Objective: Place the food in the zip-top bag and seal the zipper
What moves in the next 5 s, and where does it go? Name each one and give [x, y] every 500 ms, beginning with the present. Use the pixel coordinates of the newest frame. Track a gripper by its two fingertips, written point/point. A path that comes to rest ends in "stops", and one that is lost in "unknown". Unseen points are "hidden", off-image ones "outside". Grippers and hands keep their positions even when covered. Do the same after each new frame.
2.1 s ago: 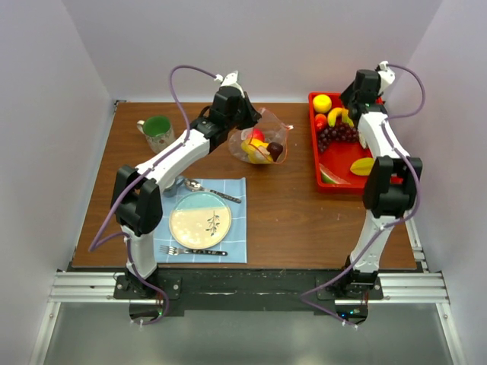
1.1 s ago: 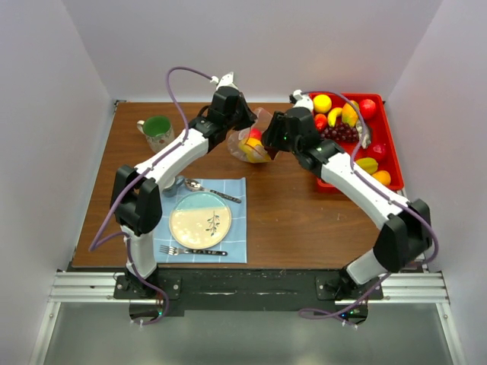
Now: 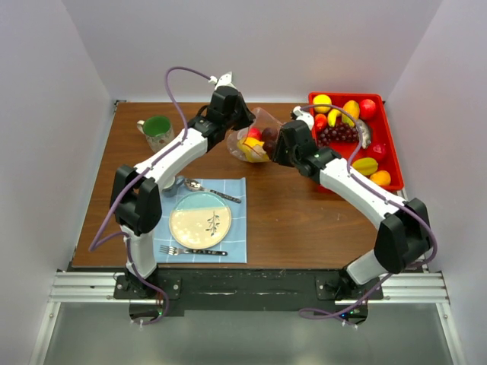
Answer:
orange-green mango: [350, 113] [350, 113] [350, 113] [350, 113] [350, 113] [350, 113] [349, 113] [347, 109] [344, 106] [319, 108] [269, 123]
dark purple plum: [269, 145] [262, 131] [254, 125] [257, 126] [259, 132] [263, 134] stops
yellow oblong fruit: [254, 150] [258, 147] [261, 142] [257, 143] [255, 148] [258, 148] stops
round yellow fruit: [245, 144] [241, 143] [238, 144] [233, 142] [234, 142] [236, 140] stops
robot's left gripper: [253, 117]/[253, 117] [249, 118]/[249, 118] [240, 108]/[240, 108] [243, 109]/[243, 109] [247, 110]/[247, 110] [252, 111]/[252, 111] [255, 109]/[255, 109] [254, 108]/[254, 108] stops
robot's right gripper: [275, 154]/[282, 155] [267, 106]/[267, 106] [272, 114]/[272, 114] [269, 124]/[282, 125] [330, 86]/[350, 93] [341, 109]/[357, 117] [341, 106]/[360, 115] [345, 110]/[357, 115] [356, 99]/[370, 106] [307, 99]/[322, 105] [262, 120]/[275, 126]

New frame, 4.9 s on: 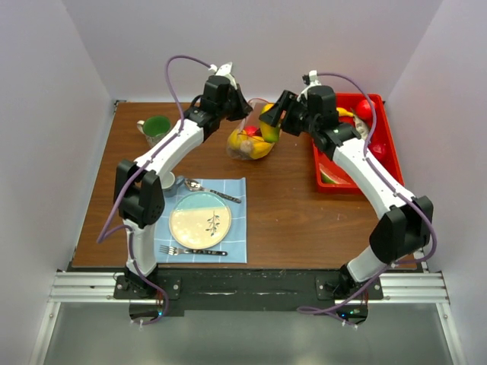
orange-green mango: [269, 123] [266, 122] [263, 131] [262, 136] stops
yellow banana: [337, 115] [337, 115] [337, 115] [337, 115] [337, 115] [337, 115] [337, 115] [336, 116] hidden [335, 101] [289, 122]
robot's right gripper: [263, 118]/[276, 123] [259, 116]/[272, 122] [256, 125]/[270, 130] [256, 118]/[279, 124] [304, 102]/[327, 110] [331, 109]/[346, 118] [330, 108]/[342, 114] [327, 116]/[337, 121] [337, 113]/[343, 116] [332, 98]/[339, 101] [286, 128]/[291, 129]

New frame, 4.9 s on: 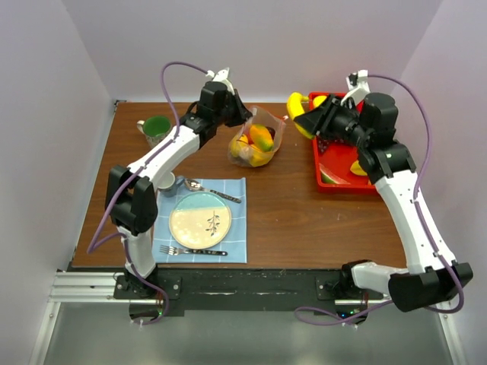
orange-green mango: [261, 138] [262, 138] [263, 139] [264, 141] [265, 142] [265, 142] [266, 142] [266, 142] [266, 143] [266, 144] [271, 143]
yellow banana: [298, 114] [263, 146] [261, 139] [258, 135] [252, 138] [252, 137] [252, 137] [252, 138] [252, 138] [253, 139] [260, 143]
robot's left gripper: [251, 115]/[251, 115] [250, 115]/[250, 115] [250, 116]/[250, 116] [250, 116]/[250, 116] [250, 115]/[250, 115] [251, 116]/[251, 116] [253, 115]/[253, 115] [254, 115]/[254, 115] [253, 118]/[253, 118] [254, 119]/[254, 119] [257, 129]/[257, 129]
robot's right gripper: [295, 120]/[301, 121] [264, 149]/[268, 150] [258, 145]/[263, 147] [257, 132]/[264, 134] [244, 133]/[263, 138] [272, 115]/[292, 119] [323, 110]/[336, 117] [324, 110]/[337, 117] [294, 110]/[307, 115] [282, 120]/[294, 128] [282, 123]/[282, 123]

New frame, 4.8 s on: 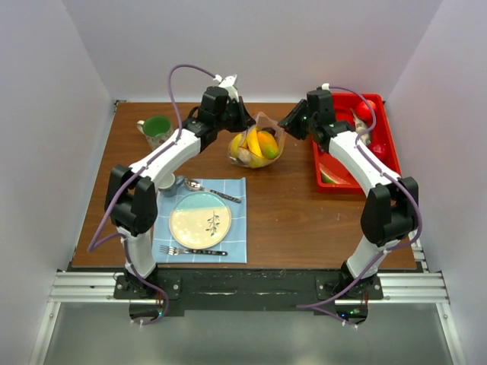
clear zip-top bag with orange zipper: [256, 141] [277, 142] [287, 152] [283, 162] [282, 163] [283, 177] [283, 194] [285, 202] [287, 208] stops
orange-green mango: [267, 145] [280, 138] [282, 144] [273, 155] [272, 158] [271, 171] [270, 187] [273, 194] stops
yellow banana: [253, 141] [275, 145] [280, 159] [274, 171] [276, 173] [276, 186] [275, 201] [279, 209] stops
dark purple plum: [269, 135] hidden hidden [253, 155] [253, 158] [253, 171] [253, 188] [256, 194] stops
yellow oblong fruit: [259, 159] [277, 166] [284, 176] [280, 184] [280, 187] [279, 199] [278, 214] [282, 222] stops
round yellow fruit: [239, 145] [260, 150] [273, 153] hidden hidden hidden hidden hidden hidden hidden hidden
robot's left gripper: [255, 122]/[255, 122] [270, 132]/[270, 132] [291, 146]/[297, 147] [272, 139]/[286, 143] [248, 126]/[256, 135] [258, 135]/[262, 148] [269, 156]/[269, 170] [276, 166]/[275, 177] [281, 180]/[281, 180] stops
robot's right gripper: [279, 124]/[284, 128] [280, 90]/[280, 91] [273, 116]/[274, 117] [272, 128]/[273, 128] [271, 130]/[272, 130] [269, 143]/[270, 142] [271, 159]/[272, 158] [274, 169]/[274, 168] [273, 177]/[284, 170] [278, 171]/[288, 164] [282, 167]/[283, 166]

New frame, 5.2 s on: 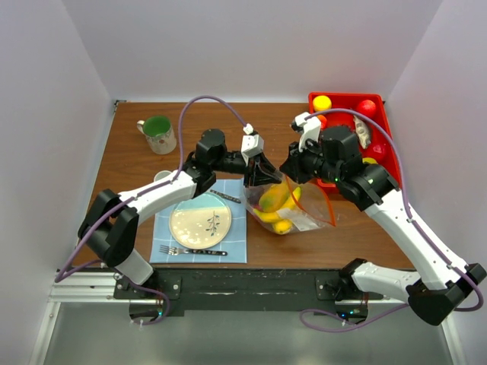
clear zip-top bag with orange zipper: [287, 206] [287, 205] [287, 205] [287, 205] [287, 204] [287, 199] [284, 185] [281, 175] [279, 169] [278, 165] [283, 157]
orange-green mango: [275, 197] [275, 196] [275, 196] [275, 196] [275, 195] [277, 191] [276, 180] [275, 169] [274, 164] [277, 159] [281, 152]
yellow banana: [280, 211] [280, 210] [280, 209] [279, 211] [281, 210] [282, 206] [281, 195] [279, 185] [277, 179] [276, 173] [277, 165]
dark purple plum: [256, 196] [256, 195] [256, 194] [255, 195] [255, 195] [256, 192] hidden hidden hidden hidden [265, 152]
red fruit: [261, 210] [261, 210] [262, 209] [260, 211] [261, 211] [262, 208] hidden hidden hidden hidden [266, 171]
yellow oblong fruit: [282, 225] [282, 224] [282, 224] [284, 224] [285, 223] [286, 219] [286, 211] [283, 202] [280, 196] [279, 191] [282, 183]
robot's left gripper: [282, 177]/[282, 181] [284, 170]/[283, 179] [284, 173]/[284, 173] [284, 173]/[284, 173] [283, 171]/[283, 171] [284, 164]/[284, 164] [280, 148]/[280, 148] [266, 130]/[266, 130] [268, 125]/[268, 125] [253, 112]/[271, 118] [253, 130]/[274, 135]
robot's right gripper: [281, 167]/[282, 166] [281, 167]/[283, 166] [282, 168]/[283, 167] [279, 169]/[285, 165] [282, 168]/[283, 167] [283, 164]/[284, 163] [289, 170]/[291, 169] [297, 179]/[299, 178] [301, 181]/[303, 180] [309, 164]/[311, 164] [305, 159]/[332, 162]

